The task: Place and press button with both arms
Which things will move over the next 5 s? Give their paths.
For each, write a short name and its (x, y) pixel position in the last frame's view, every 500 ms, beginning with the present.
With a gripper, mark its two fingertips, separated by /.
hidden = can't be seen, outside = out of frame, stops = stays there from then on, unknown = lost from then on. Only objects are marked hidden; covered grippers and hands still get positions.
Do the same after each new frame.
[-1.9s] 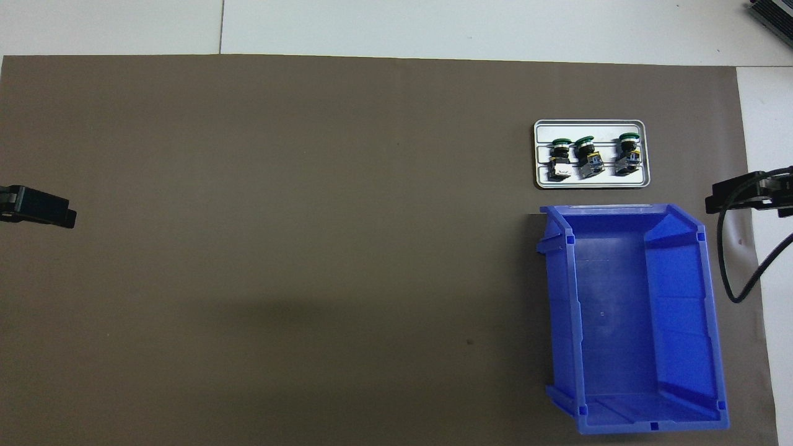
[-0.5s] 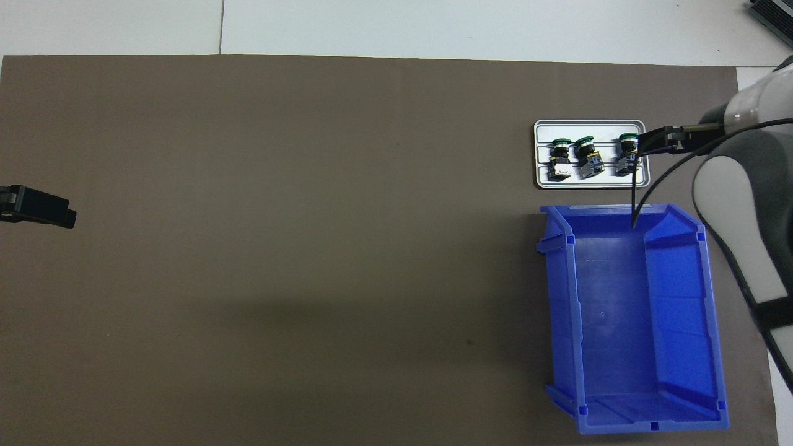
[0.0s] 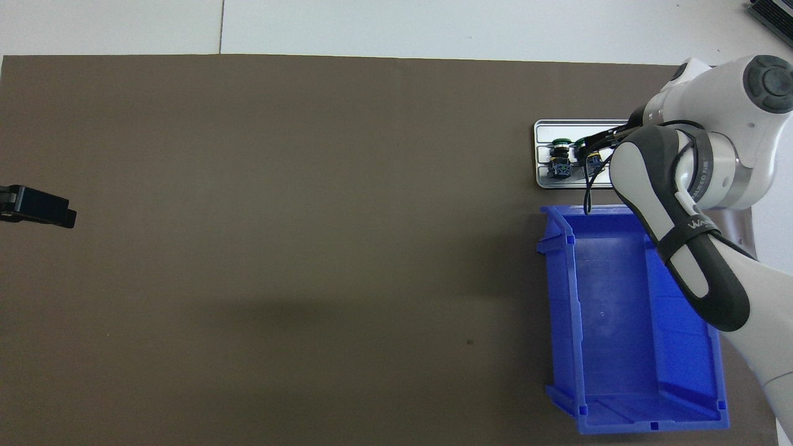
green push button: (589, 156) (589, 156) (590, 154) (591, 152) (603, 125) hidden hidden hidden (361, 253) stops
robot's right gripper: (633, 137)/(589, 148) (615, 147)/(575, 158) (607, 154)/(575, 163) (597, 157)/(584, 160) (608, 129)/(592, 130) (533, 140)/(517, 135) (424, 181)/(414, 168) (361, 234)/(360, 218) (360, 258)/(360, 243) (364, 266)/(360, 230) (416, 224)/(397, 176)

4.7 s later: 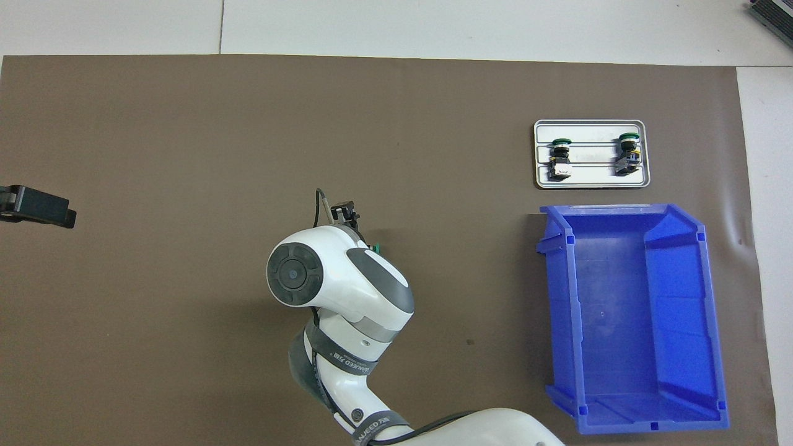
robot's left gripper: (72, 220)/(1, 216) (72, 220)/(1, 216) (79, 211)/(10, 200) (146, 223)/(95, 184) (214, 257)/(189, 203) (294, 262)/(279, 209) (338, 262)/(328, 213) (361, 262)/(349, 217) (378, 270)/(366, 228) (380, 273)/(368, 232) (384, 278)/(372, 240)
robot's right gripper: (365, 262)/(357, 217) (450, 213)/(424, 165) (590, 172)/(542, 134) (741, 188)/(677, 169) (788, 215)/(717, 201) (769, 218)/(700, 210) (772, 217)/(702, 210) (771, 216)/(702, 209) (769, 210)/(700, 203) stops

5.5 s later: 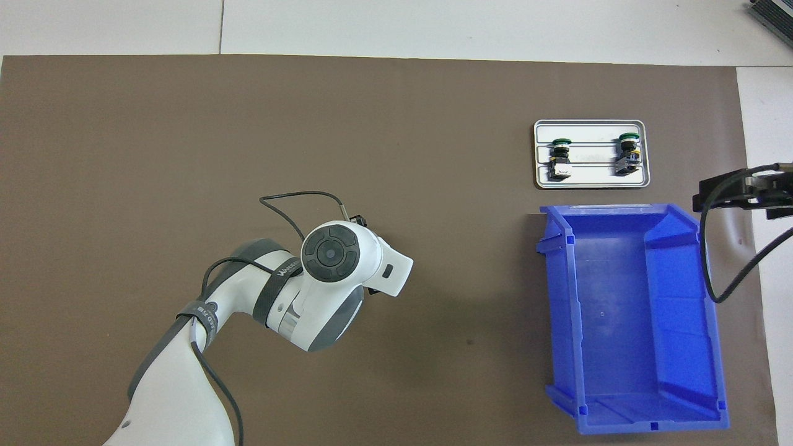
green push button: hidden hidden hidden hidden (332, 201) (325, 217) (322, 240) (320, 252) (320, 261) (309, 271) (313, 270)
robot's left gripper: (380, 273)/(370, 240) (378, 264)/(372, 247) (378, 254)/(371, 237) (369, 226)/(357, 211) (343, 202)/(332, 188) (339, 226)/(328, 212) (333, 247)/(324, 232) (329, 260)/(321, 244) (329, 269)/(321, 253) (326, 287)/(312, 259) (312, 291)/(296, 256)

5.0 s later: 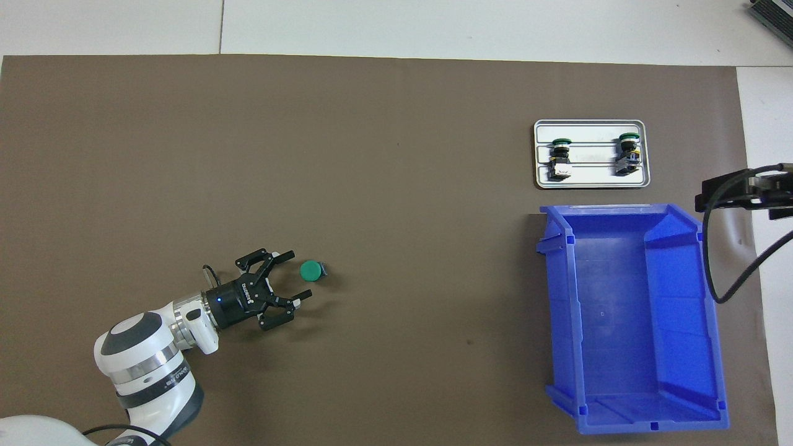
robot's left gripper: (311, 291)/(294, 256) (282, 281)/(269, 247) (233, 259)/(224, 229) (219, 247)/(204, 225) (264, 253)/(247, 241) (297, 258)/(296, 258) (312, 276)/(311, 276) (312, 272)/(311, 272) (288, 241)/(276, 235) (222, 239)/(176, 224) (123, 202)/(65, 191)
robot's right gripper: (769, 212)/(700, 205) (769, 212)/(700, 205) (769, 212)/(700, 205) (769, 211)/(700, 206) (770, 211)/(700, 206) (770, 211)/(701, 206) (771, 211)/(701, 206) (771, 211)/(701, 206) (771, 211)/(701, 206) (755, 212)/(688, 208) (581, 217)/(516, 216)

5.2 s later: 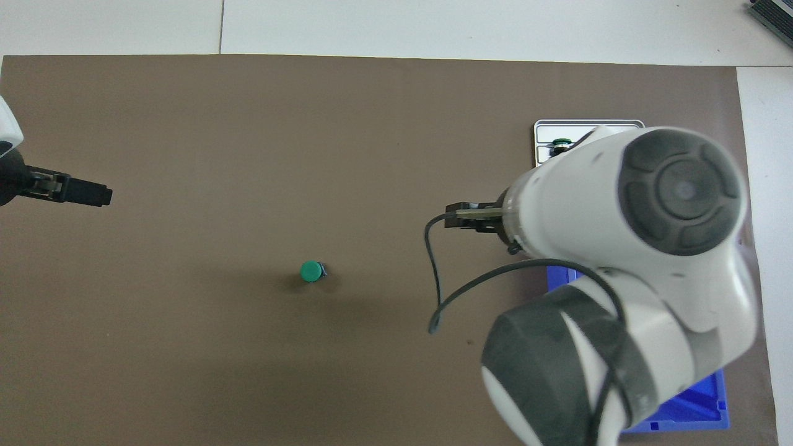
green push button: (313, 270) hidden hidden hidden hidden hidden hidden (608, 199) (624, 227) (631, 253) (624, 262)
robot's left gripper: (104, 196)/(42, 184) (90, 203)/(25, 191) (97, 217)/(33, 208) (96, 201)/(30, 194) (94, 199)/(27, 192) (93, 201)/(27, 194) stops
robot's right gripper: (500, 228)/(439, 224) (358, 267)/(304, 264) (338, 278)/(292, 279) (337, 272)/(292, 274) (330, 270)/(304, 271) (330, 261)/(312, 262) (426, 214)/(404, 214) (598, 197)/(574, 200) (646, 229)/(625, 233) (637, 254)/(618, 257) (630, 261)/(611, 264)

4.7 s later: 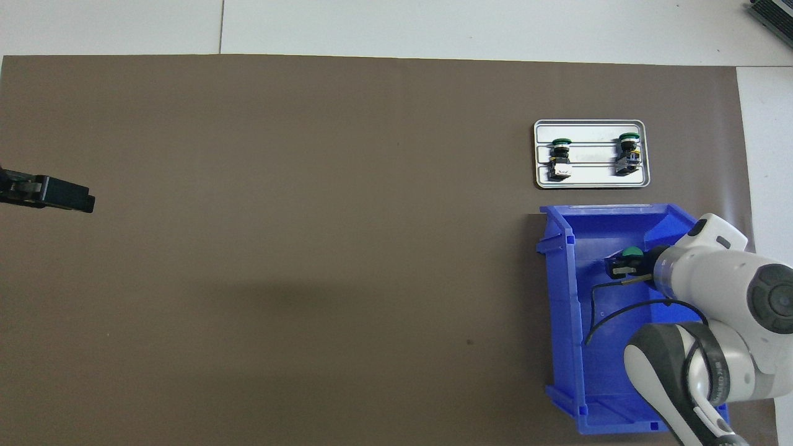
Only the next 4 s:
robot's right gripper: (633, 257)/(615, 260) (630, 262)/(612, 265) (630, 267)/(610, 270) (656, 257)/(608, 263) (701, 235)/(644, 235) (785, 224)/(719, 214) (781, 218)/(715, 210) (768, 218)/(700, 213) (767, 218)/(697, 215)

